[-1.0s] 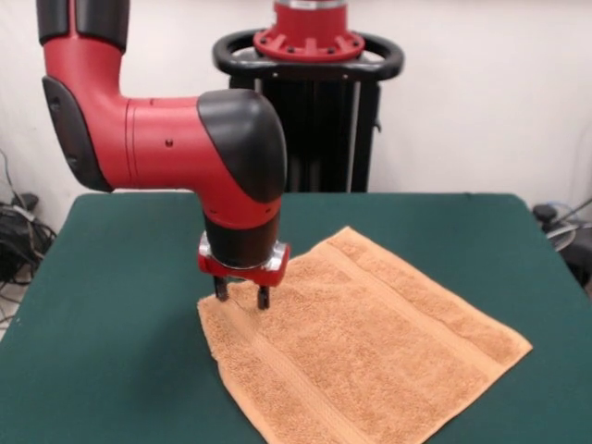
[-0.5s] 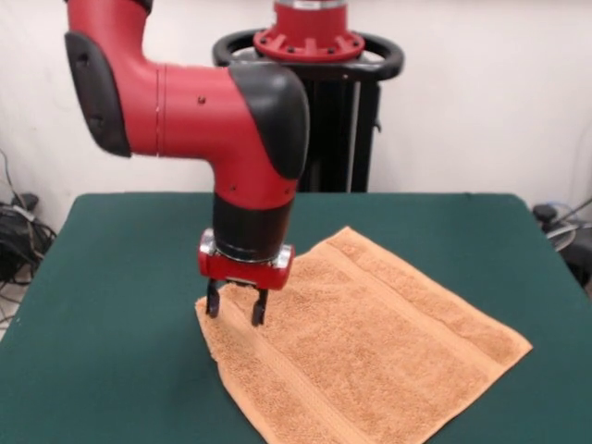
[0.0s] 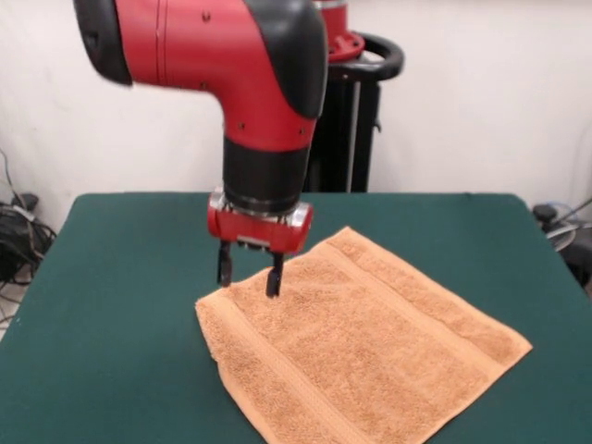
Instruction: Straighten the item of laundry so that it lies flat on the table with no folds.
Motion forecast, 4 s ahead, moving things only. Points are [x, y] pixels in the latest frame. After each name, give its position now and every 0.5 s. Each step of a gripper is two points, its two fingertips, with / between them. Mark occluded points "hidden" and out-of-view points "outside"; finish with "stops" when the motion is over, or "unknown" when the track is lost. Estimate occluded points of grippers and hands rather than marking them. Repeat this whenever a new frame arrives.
gripper: [271, 290]/[238, 284] [297, 282]/[263, 275] [321, 303]/[289, 297] [385, 301]/[351, 295] [482, 314]/[445, 307] [512, 348]/[476, 339] [512, 388]/[478, 374] [512, 392]/[478, 376] [496, 390]/[492, 388]

